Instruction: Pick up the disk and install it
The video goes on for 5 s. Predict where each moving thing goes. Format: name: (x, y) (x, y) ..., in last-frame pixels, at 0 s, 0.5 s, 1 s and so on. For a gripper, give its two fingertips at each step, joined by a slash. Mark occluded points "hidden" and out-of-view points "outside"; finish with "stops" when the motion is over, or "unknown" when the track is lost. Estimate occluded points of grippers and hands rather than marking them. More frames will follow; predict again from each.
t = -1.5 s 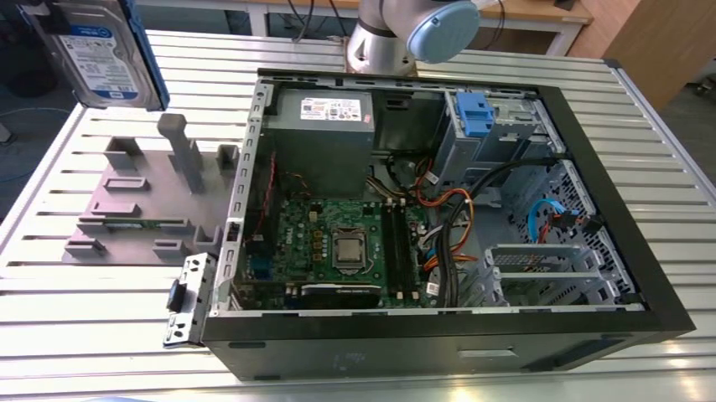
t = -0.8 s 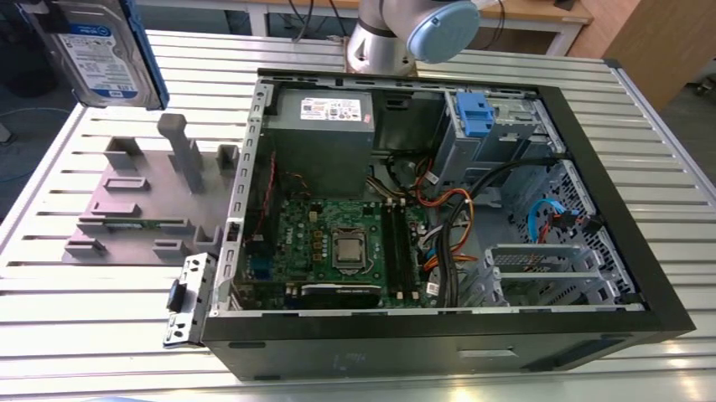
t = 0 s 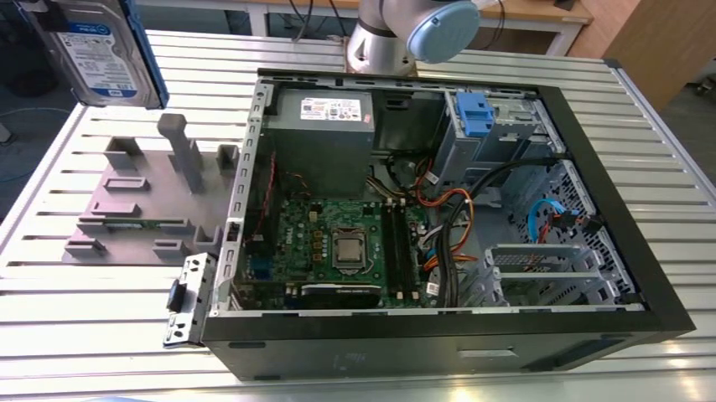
hard disk in blue caddy: (102, 53) (101, 51) (101, 50) (97, 45) (95, 41) (94, 40) (94, 39) (93, 38) (92, 37) (91, 33) (89, 31)
robot gripper: (55, 28)/(60, 20) (53, 26)/(59, 18) (52, 24)/(57, 16) (46, 14)/(51, 7) (41, 6)/(47, 1) (40, 5)/(46, 0) (39, 4)/(45, 0) (39, 2)/(44, 0) (38, 1)/(44, 0) outside outside

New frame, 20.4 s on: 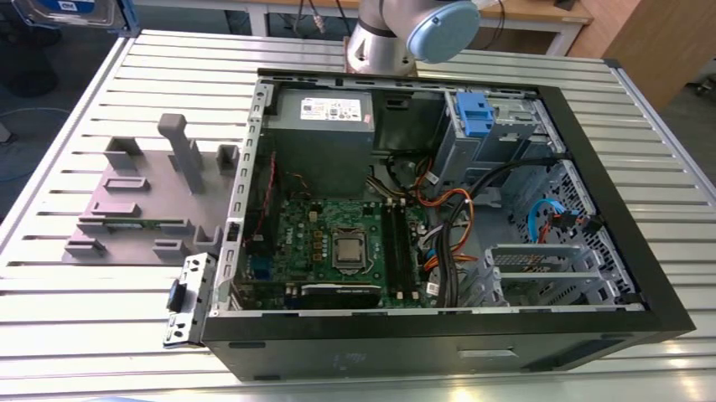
hard disk in blue caddy: (72, 4) (71, 4) (70, 3) (70, 2) (69, 2) (69, 3) (69, 3) (65, 9) (63, 16) (63, 23) (86, 27)

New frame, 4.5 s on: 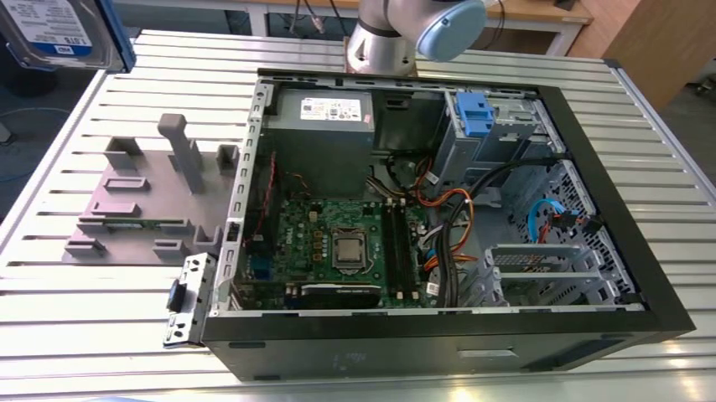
hard disk in blue caddy: (63, 23) (86, 27) (109, 30) (132, 33) (150, 36) (161, 38) (161, 38) (163, 38) (166, 39) (170, 39) (173, 39)

